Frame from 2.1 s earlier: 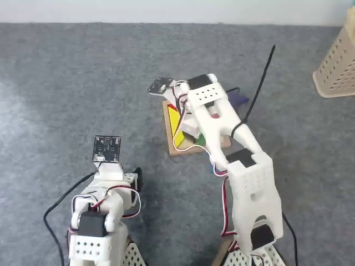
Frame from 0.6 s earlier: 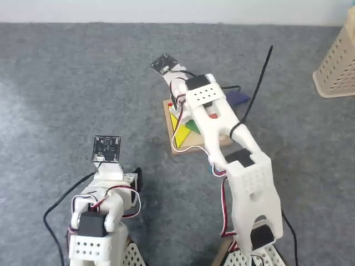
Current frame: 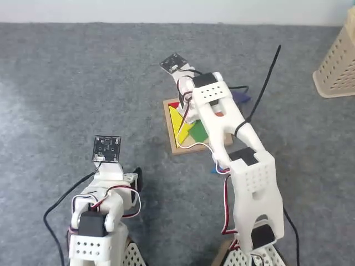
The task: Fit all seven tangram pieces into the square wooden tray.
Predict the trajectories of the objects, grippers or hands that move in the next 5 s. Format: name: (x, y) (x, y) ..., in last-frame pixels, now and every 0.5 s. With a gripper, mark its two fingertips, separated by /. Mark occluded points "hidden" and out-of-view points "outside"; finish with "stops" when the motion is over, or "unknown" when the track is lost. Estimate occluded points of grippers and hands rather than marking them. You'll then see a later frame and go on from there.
purple triangle piece: (236, 99) (236, 99) (236, 99) (236, 99) (236, 99) hidden hidden (236, 99) (236, 99) (236, 101) (236, 108)
right gripper: (198, 119)/(205, 113) (197, 115)/(204, 110) (196, 124)/(202, 118) (198, 135)/(205, 129) (216, 120)/(223, 117) (231, 108)/(240, 108) (234, 99)/(244, 101) (233, 95)/(244, 100) (235, 92)/(247, 100) (239, 93)/(251, 102) (240, 99)/(254, 110)

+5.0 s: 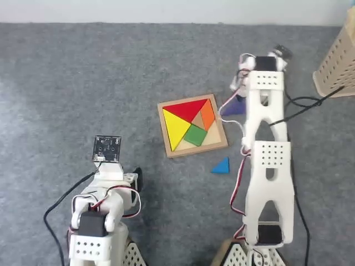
purple triangle piece: (236, 108) (239, 107) (243, 107) (247, 107) (250, 107) (248, 106) (243, 104) hidden (205, 131) hidden hidden
right gripper: (240, 99)/(254, 110) (234, 96)/(249, 106) (236, 99)/(252, 109) (239, 102)/(255, 111) (240, 105)/(257, 111) (237, 106)/(256, 108) (219, 114)/(238, 115) (197, 130)/(215, 132) (198, 132)/(215, 134) (205, 131)/(222, 135) (214, 129)/(229, 134)

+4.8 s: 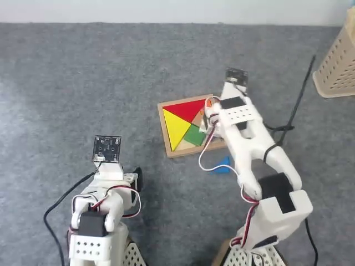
right gripper: (212, 131)/(229, 136) (216, 127)/(229, 131) (220, 124)/(230, 127) (216, 130)/(225, 132) (214, 132)/(223, 134) (220, 137)/(231, 137) (219, 149)/(231, 144) (217, 161)/(231, 154) (214, 163)/(232, 162) (211, 169)/(230, 167) (212, 171)/(229, 167)

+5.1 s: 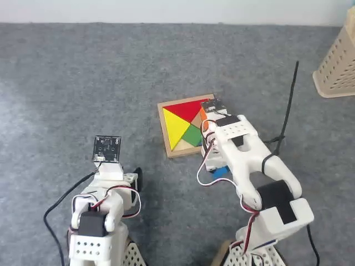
blue triangle piece: (220, 171) (220, 172) (220, 173) (220, 175) (220, 177) (220, 178) (221, 179) stops
right gripper: (212, 172)/(229, 167) (212, 172)/(229, 167) (212, 172)/(229, 167) (212, 172)/(228, 167) (212, 172)/(227, 168) (212, 172)/(226, 168) (212, 173)/(227, 168) (212, 175)/(227, 169) (212, 179)/(229, 176) (211, 182)/(229, 177) (212, 185)/(229, 179)

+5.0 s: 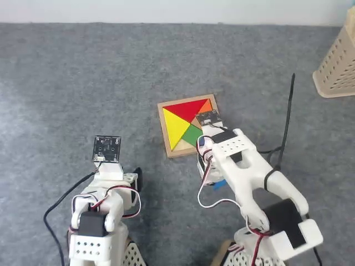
blue triangle piece: (220, 181) (221, 182) (220, 181) (221, 182) (221, 180) (214, 167) (202, 147) hidden hidden hidden (186, 139)
right gripper: (212, 185)/(229, 179) (214, 186)/(230, 180) (210, 180)/(229, 175) (213, 183)/(229, 178) (213, 183)/(228, 178) (207, 170)/(220, 164) (197, 151)/(208, 142) (188, 148)/(193, 135) (187, 148)/(188, 134) (187, 146)/(187, 132) (187, 140)/(187, 127)

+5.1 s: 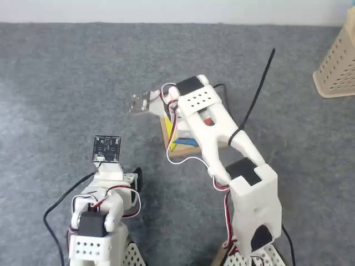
blue triangle piece: (186, 139) (186, 139) (186, 140) (187, 142) (188, 144) (189, 145) hidden hidden hidden (186, 164) (186, 164)
right gripper: (187, 139)/(187, 126) (181, 125)/(189, 117) (185, 134)/(192, 127) (183, 139)/(190, 134) (187, 144)/(194, 139) (193, 147)/(200, 142) (189, 152)/(196, 147) (189, 153)/(196, 147) (191, 151)/(197, 146) (192, 149)/(199, 144) (189, 152)/(198, 148)

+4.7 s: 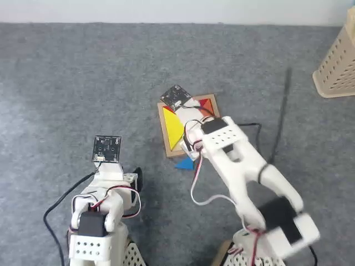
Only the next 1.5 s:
right gripper: (193, 149)/(200, 143) (187, 155)/(196, 151) (180, 162)/(193, 158) (176, 166)/(191, 163)

